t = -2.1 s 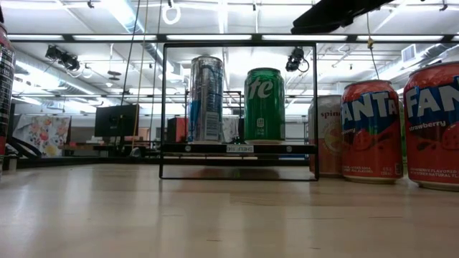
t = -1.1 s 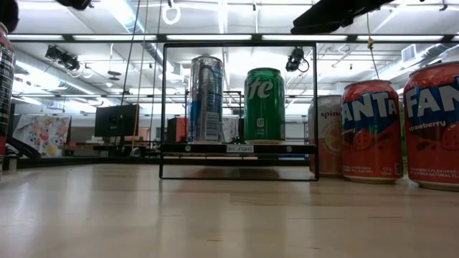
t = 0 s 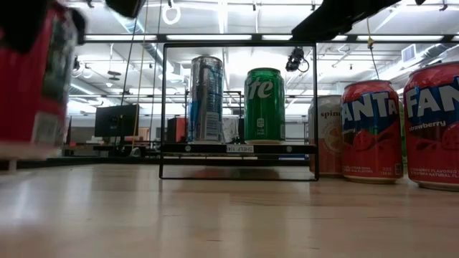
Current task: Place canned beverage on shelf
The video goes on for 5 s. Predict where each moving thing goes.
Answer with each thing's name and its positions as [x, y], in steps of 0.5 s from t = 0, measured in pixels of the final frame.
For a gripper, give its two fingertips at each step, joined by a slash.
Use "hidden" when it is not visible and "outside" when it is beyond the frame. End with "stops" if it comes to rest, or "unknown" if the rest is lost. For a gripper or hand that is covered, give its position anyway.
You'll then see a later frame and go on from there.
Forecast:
red soda can: [30, 82] [143, 17] [200, 15] [209, 53] [211, 97] [211, 102] hidden hidden hidden hidden hidden
robot's left gripper: [33, 82]/[18, 49] outside [199, 12]/outside [208, 51]/[206, 41] [213, 95]/[208, 85] [216, 100]/[208, 89] [214, 107]/[206, 99] [213, 110]/[205, 103] [214, 113]/[207, 106] [215, 113]/[206, 105] [206, 110]/[195, 103]
robot's right gripper: [292, 36]/[290, 44] [303, 45]/[302, 51] [308, 46]/[307, 56] [309, 45]/[308, 57] [307, 52]/[307, 62] stops

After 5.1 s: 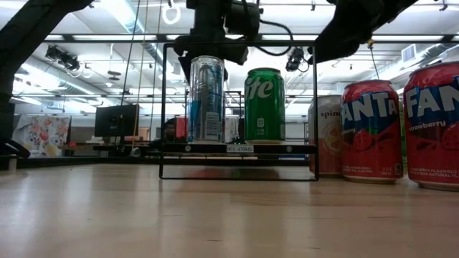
red strawberry Fanta can: [443, 125] [443, 125] [443, 125] [443, 125] [443, 125] [443, 125] [443, 125] [443, 125] [443, 125] [443, 125] [432, 105]
robot's left gripper: [207, 107]/[196, 100] [215, 86]/[207, 77] [212, 85]/[210, 83] [209, 100]/[206, 99] [210, 103]/[208, 99] [213, 87]/[211, 87] [238, 7]/outside [231, 1]/outside outside outside outside
robot's right gripper: [308, 53]/[309, 64] [308, 53]/[309, 63] [308, 53]/[309, 63] [308, 53]/[309, 63] [308, 53]/[309, 63] [315, 62]/[314, 70] [356, 74]/[343, 82] [427, 41]/[388, 69] outside/[418, 90] outside/[420, 109] outside/[428, 141]

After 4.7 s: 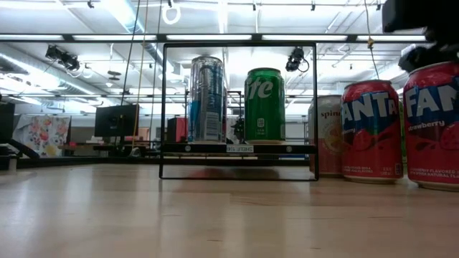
red strawberry Fanta can: [443, 125] [425, 91] [407, 58] [389, 24] [321, 55] [274, 90] hidden hidden hidden hidden hidden
robot's left gripper: outside outside outside outside [187, 11]/[181, 2] [193, 27]/[185, 26] [180, 47]/[174, 49] [167, 31]/[171, 24] [167, 31]/[171, 24] [169, 39]/[170, 31] [177, 81]/[176, 73]
robot's right gripper: outside/[423, 122] outside/[427, 142] outside/[448, 108] [398, 13]/[378, 36] [311, 51]/[310, 59] [269, 95]/[270, 99] [267, 116]/[268, 122] [265, 119]/[266, 126] [263, 117]/[265, 125] [265, 91]/[266, 100] [262, 48]/[265, 58]

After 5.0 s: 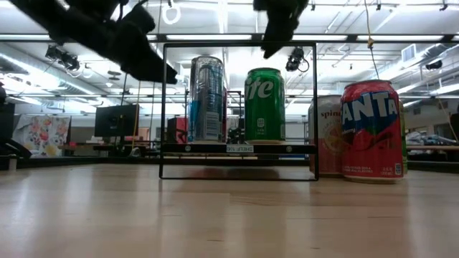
lime green can: [384, 135] [384, 135] [384, 135] [384, 135] [384, 135] [384, 135] [384, 135] [385, 135] [365, 123] [330, 104] [302, 95]
robot's left gripper: [177, 81]/[176, 73] [181, 99]/[180, 90] [193, 121]/[193, 115] [196, 129]/[201, 123] [195, 130]/[198, 123] [183, 113]/[187, 106] [179, 102]/[184, 93] stops
robot's right gripper: [262, 48]/[265, 58] [273, 39]/[276, 48] [282, 42]/[285, 52] [284, 44]/[287, 55] [298, 56]/[300, 68] [343, 73]/[336, 87] [386, 87]/[362, 100] [393, 108]/[367, 119] [383, 118]/[367, 123] [334, 100]/[338, 102] [284, 86]/[294, 91]

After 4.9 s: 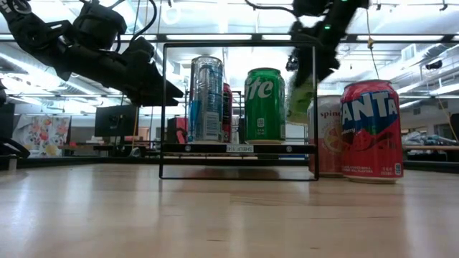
robot's left gripper: [179, 103]/[184, 94] [177, 107]/[183, 97] [176, 110]/[182, 98] [176, 110]/[182, 98] [175, 112]/[181, 100] stops
robot's right gripper: [295, 86]/[305, 91] [262, 99]/[273, 104] [256, 111]/[267, 116] [257, 111]/[270, 117] [255, 95]/[267, 102] [253, 97]/[265, 102] [252, 94]/[262, 104] [252, 94]/[261, 103] [253, 95]/[261, 103] [281, 82]/[285, 91] [306, 81]/[298, 87]

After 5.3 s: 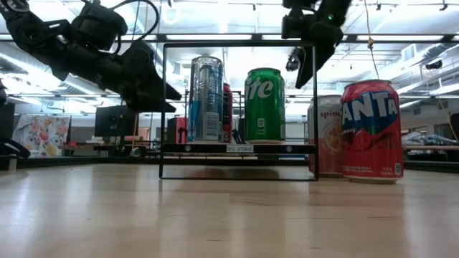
robot's left gripper: [176, 111]/[181, 98] [177, 108]/[182, 94] [180, 102]/[186, 84] [180, 103]/[186, 85] [180, 103]/[185, 86] [179, 104]/[185, 87] [179, 104]/[184, 89] [177, 109]/[181, 96] stops
robot's right gripper: [301, 85]/[297, 89] [292, 106]/[290, 107] [287, 104]/[283, 107] [277, 119]/[273, 122] [280, 118]/[276, 123] [286, 92]/[282, 96] [273, 68]/[264, 73] [263, 77]/[250, 83] [262, 92]/[248, 97] [259, 94]/[253, 100] [258, 93]/[259, 100]

